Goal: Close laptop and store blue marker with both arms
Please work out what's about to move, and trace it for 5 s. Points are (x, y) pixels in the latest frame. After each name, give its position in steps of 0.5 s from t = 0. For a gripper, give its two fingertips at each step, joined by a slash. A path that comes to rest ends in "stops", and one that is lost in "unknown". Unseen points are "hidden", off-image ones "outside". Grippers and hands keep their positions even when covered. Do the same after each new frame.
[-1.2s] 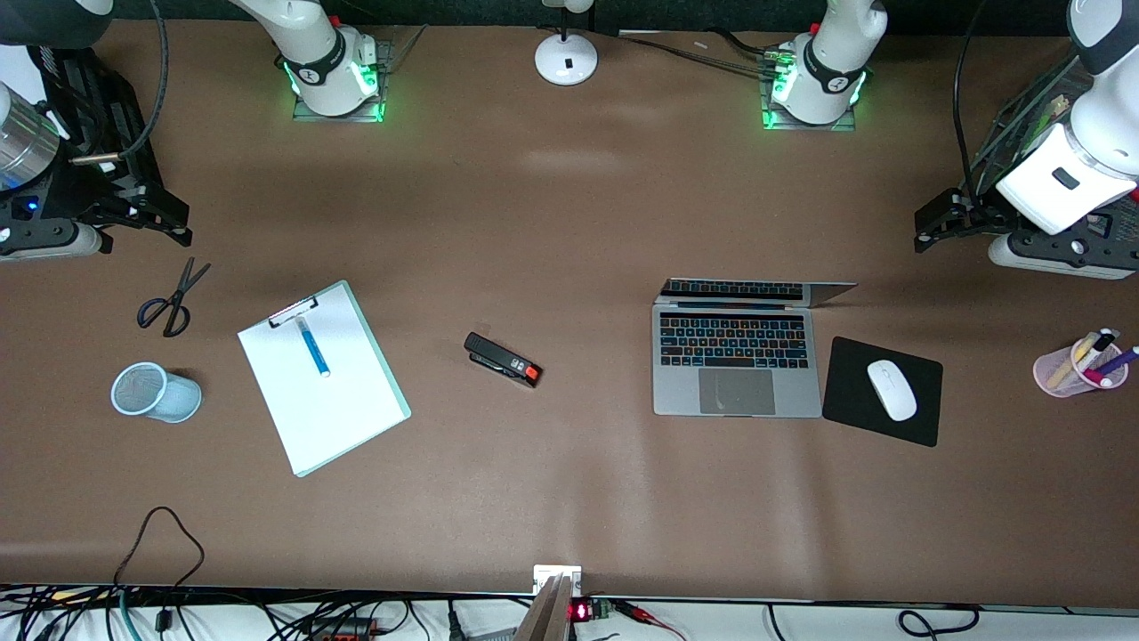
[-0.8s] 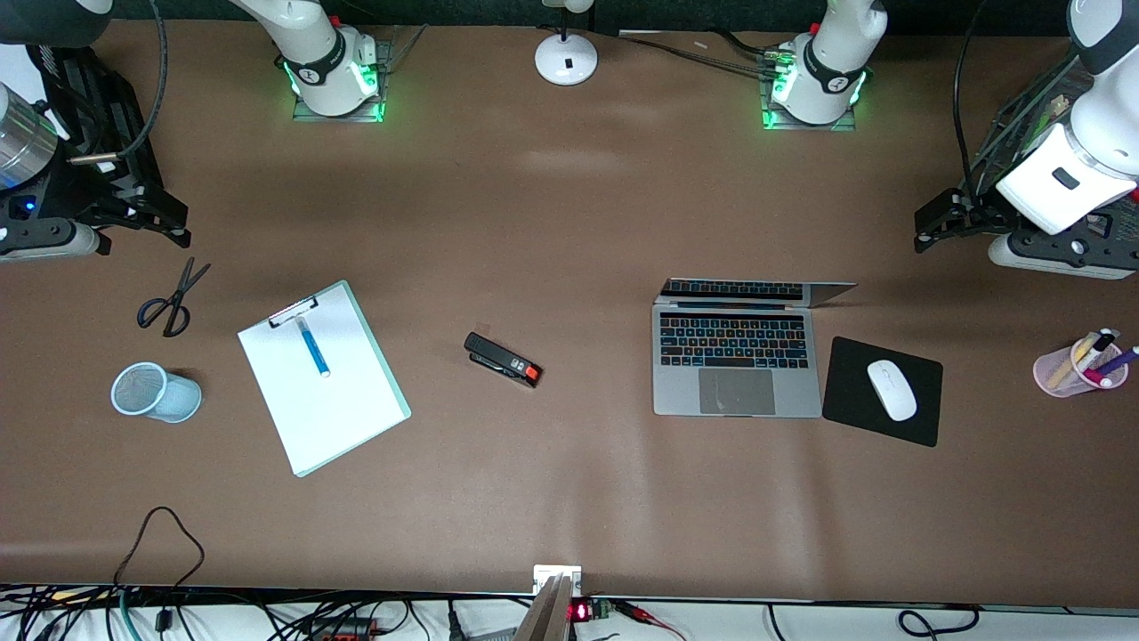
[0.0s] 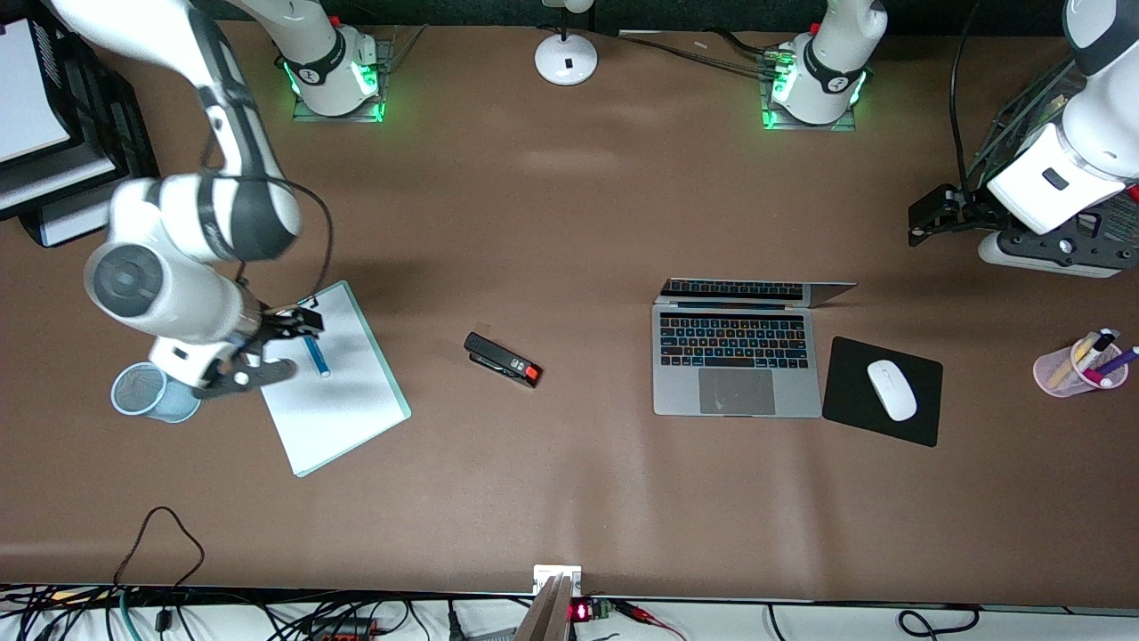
blue marker: (313, 345) (313, 345) hidden hidden hidden (281, 360) (183, 383) (138, 396) (143, 398) (151, 395) (155, 395)
robot's left gripper: (912, 240)/(981, 249) (909, 259)/(962, 267) (903, 241)/(907, 242) (827, 211)/(828, 211) (767, 236)/(768, 236) (763, 269)/(764, 269) (762, 309)/(763, 309) (762, 342)/(763, 342) (756, 370)/(756, 370) (735, 387)/(735, 387) (733, 396)/(733, 396)
robot's right gripper: (256, 349)/(311, 335) (297, 367)/(334, 352) (311, 375)/(338, 362) (308, 378)/(329, 367) (313, 375)/(322, 370) (290, 387)/(298, 383) (171, 393)/(179, 385) (127, 400)/(134, 390) (144, 407)/(151, 398) (118, 422)/(147, 383) (110, 411)/(156, 370)

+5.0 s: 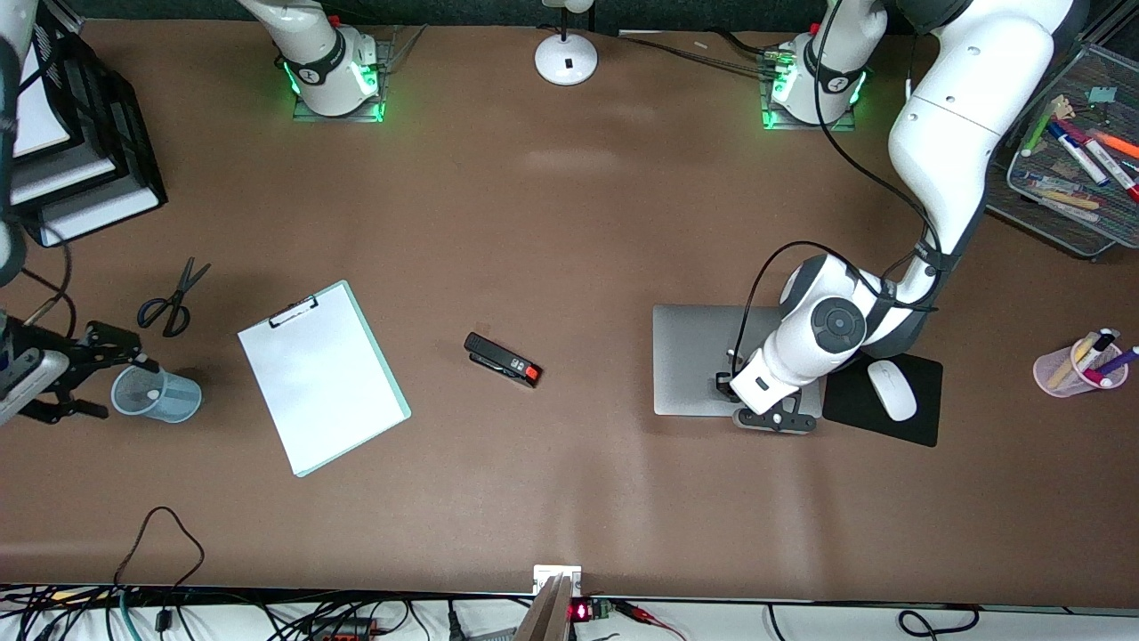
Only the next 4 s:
robot's left gripper: (733, 396)/(733, 396) (751, 408)/(751, 408) (793, 370)/(794, 370) (831, 328)/(853, 332) (887, 284)/(956, 291) (932, 271)/(1001, 280) (940, 244)/(1012, 252) (938, 226)/(1009, 233) (928, 225)/(999, 233)
robot's right gripper: (110, 411)/(156, 370) (139, 345)/(194, 324) (142, 287)/(202, 280) (114, 250)/(183, 247) (112, 230)/(182, 226) stops

